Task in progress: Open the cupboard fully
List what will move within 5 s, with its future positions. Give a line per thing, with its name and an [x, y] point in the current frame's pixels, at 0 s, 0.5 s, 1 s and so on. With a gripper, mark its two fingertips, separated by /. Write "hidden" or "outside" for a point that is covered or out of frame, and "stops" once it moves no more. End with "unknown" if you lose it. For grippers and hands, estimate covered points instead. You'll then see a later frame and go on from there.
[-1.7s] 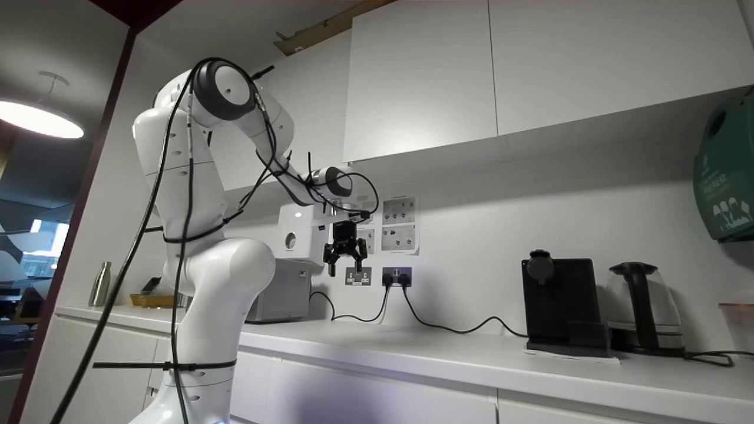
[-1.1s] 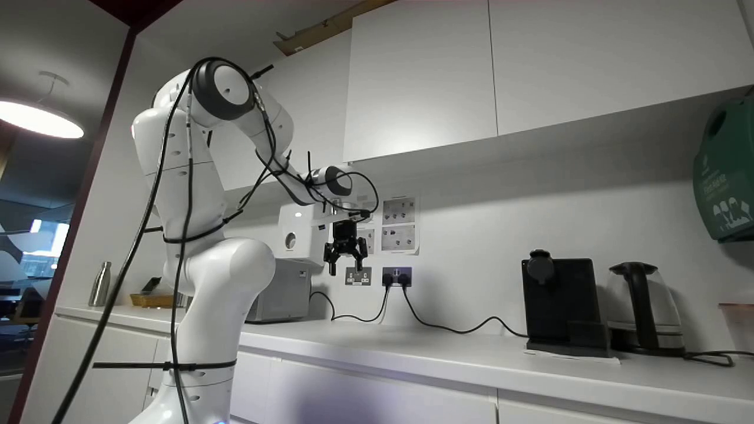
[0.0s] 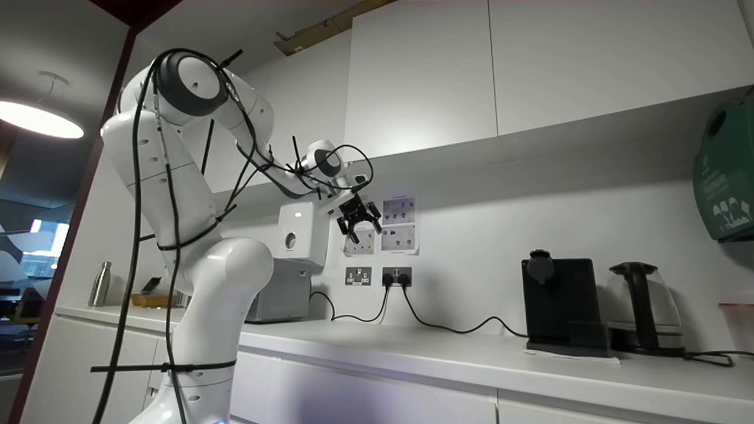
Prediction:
gripper: [380, 234]/[359, 243] [363, 240]/[340, 241] [364, 217]/[342, 222] [363, 208]/[342, 214] [370, 203]/[350, 215] [365, 195]/[349, 212] [356, 187]/[343, 205] [357, 185]/[345, 205] [357, 165]/[352, 186] [353, 150]/[355, 173] [347, 139]/[357, 160]

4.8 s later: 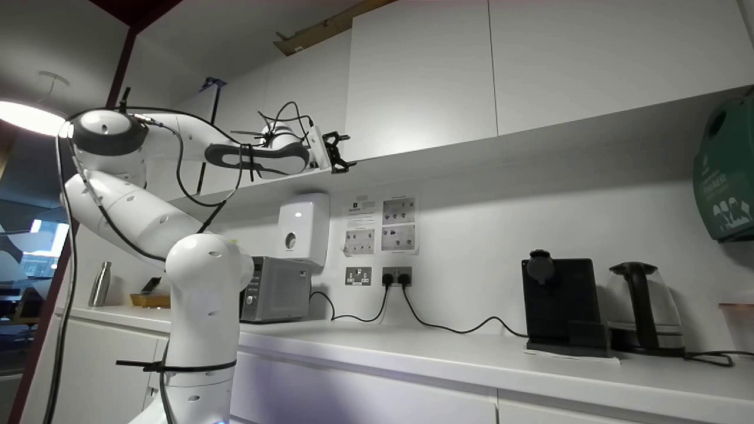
gripper: [350, 140]/[356, 162] [348, 147]/[361, 164] [344, 152]/[360, 164] [341, 152]/[358, 165] [348, 157]/[363, 172] [343, 155]/[357, 170] [343, 150]/[357, 166] [343, 154]/[357, 170] [337, 153]/[348, 171] [341, 148]/[351, 166] [344, 144]/[353, 160]

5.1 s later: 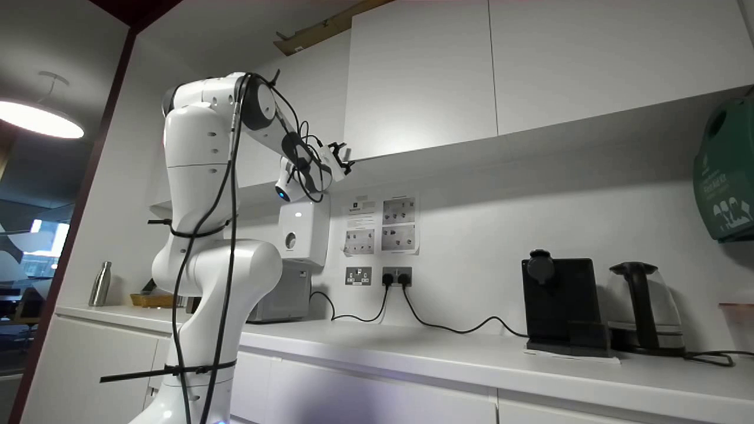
gripper: [345, 145]/[353, 160] [349, 152]/[353, 161] [349, 152]/[352, 160] [344, 139]/[352, 158] [346, 135]/[355, 155] [347, 128]/[359, 147] [342, 128]/[356, 145] [340, 128]/[356, 145] [335, 123]/[352, 140] [335, 116]/[351, 135] [333, 110]/[349, 130]

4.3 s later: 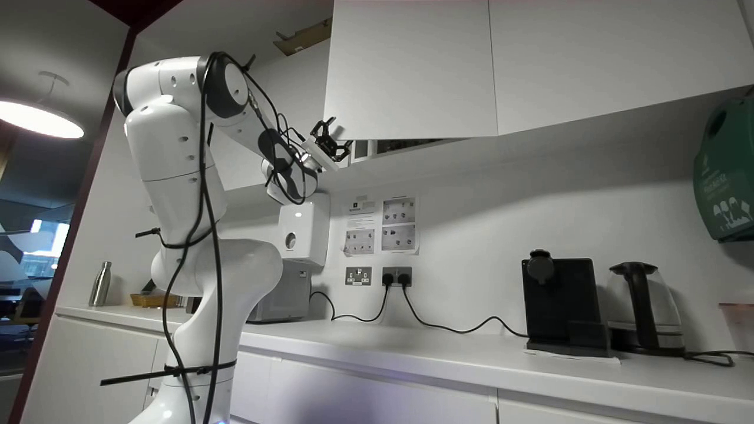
gripper: [335, 119]/[351, 137] [333, 112]/[349, 132] [333, 108]/[348, 129] [333, 104]/[348, 126] [334, 99]/[349, 122] [340, 89]/[357, 114] [336, 62]/[360, 87] [336, 60]/[359, 85] [331, 73]/[351, 100] [321, 99]/[339, 126] [304, 104]/[324, 127]

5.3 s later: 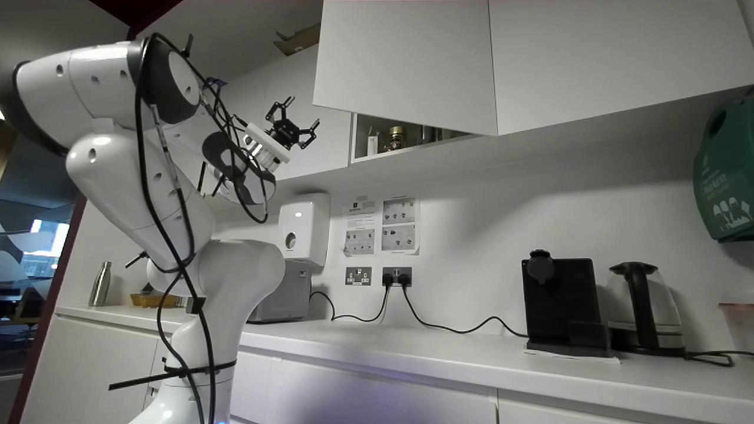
white cupboard door: [408, 58] [408, 57] [410, 56] [415, 53] [426, 47] [441, 43] [456, 40] [469, 38] [478, 38] stops
gripper: [295, 98]/[317, 119] [310, 76]/[333, 97] [318, 51]/[341, 74] [325, 34]/[347, 61] [332, 7]/[358, 37] outside/[361, 28] [338, 36]/[357, 66] [348, 86]/[356, 112] [369, 113]/[367, 134] [379, 150]/[369, 168] [374, 169]/[360, 185]

